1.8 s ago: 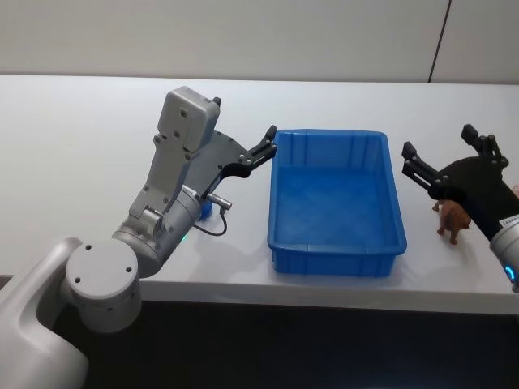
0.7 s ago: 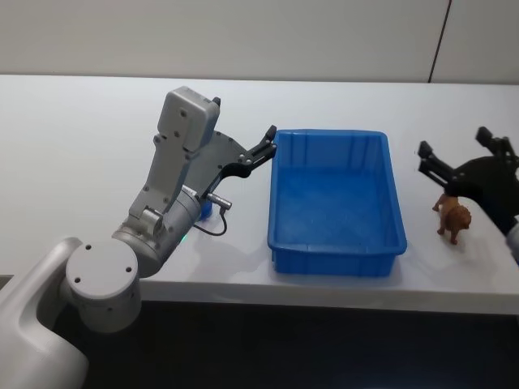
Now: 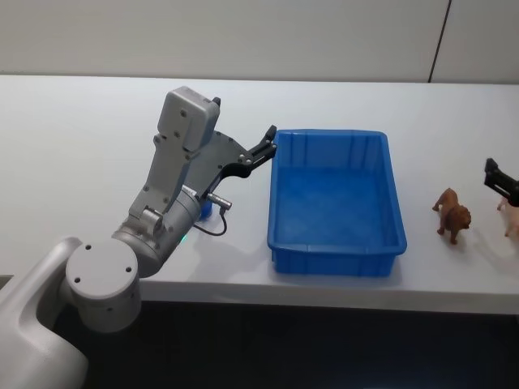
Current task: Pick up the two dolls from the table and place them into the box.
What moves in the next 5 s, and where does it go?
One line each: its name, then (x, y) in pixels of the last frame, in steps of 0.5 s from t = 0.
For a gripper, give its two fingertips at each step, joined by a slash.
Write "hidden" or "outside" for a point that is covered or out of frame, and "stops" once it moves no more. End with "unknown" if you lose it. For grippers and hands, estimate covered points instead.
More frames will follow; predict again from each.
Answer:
pink toy pig: (516, 210) (516, 210) (516, 210) (516, 210) (506, 201) (481, 178) (455, 155) (412, 152) (363, 194) (349, 216) (349, 216)
robot's right gripper: (491, 168)/outside (502, 199)/outside (498, 226)/outside (501, 233)/outside (514, 225)/outside (509, 195)/outside (473, 168)/(492, 161) (408, 171)/(425, 161) (364, 191)/(388, 175) (363, 174)/(404, 149) (401, 160)/(447, 139)

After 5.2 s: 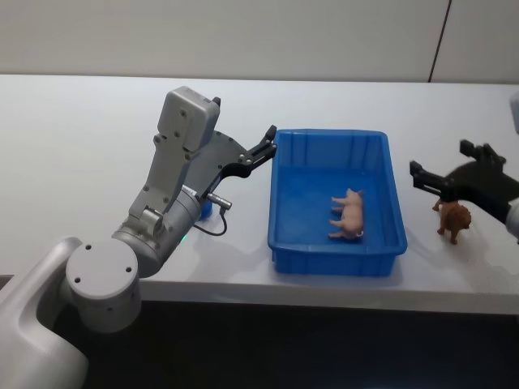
pink toy pig: (349, 216) (349, 216) (349, 216) (349, 216) (349, 216) (349, 216) (349, 216) (335, 212) (320, 212) stops
brown toy lion: (453, 215) (453, 215) (453, 215) (455, 202) (451, 186) (421, 163) (391, 139) (359, 209) (350, 216) stops
robot's left gripper: (213, 103)/(265, 130) (213, 103)/(265, 130) (213, 103)/(265, 130) (213, 103)/(265, 130) (213, 103)/(265, 130) (213, 103)/(265, 130) (213, 103)/(265, 130) (213, 103)/(265, 130) (213, 103)/(265, 130) (212, 103)/(265, 130) (194, 115)/(246, 142)
robot's right gripper: (414, 169)/(460, 149) (426, 205)/(472, 186) (429, 231)/(473, 214) (440, 227)/(466, 218) (446, 201)/(467, 194) (431, 164)/(452, 154) (384, 156)/(403, 144) (353, 164)/(385, 144) (374, 154)/(416, 130) (411, 156)/(455, 134) (424, 158)/(468, 136)

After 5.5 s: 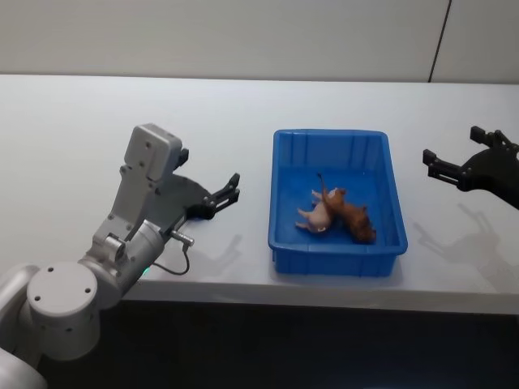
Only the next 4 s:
small blue toy: (200, 204) (200, 204) (200, 204) (197, 203) (194, 201) (200, 176) (243, 129) (304, 155) (333, 171)
robot's left gripper: (182, 154)/(229, 178) (175, 167)/(220, 189) (172, 181)/(213, 202) (175, 188)/(209, 207) (181, 191)/(201, 202) (188, 172)/(203, 180) (230, 116)/(241, 124) (307, 86)/(326, 100) (323, 62)/(363, 93)

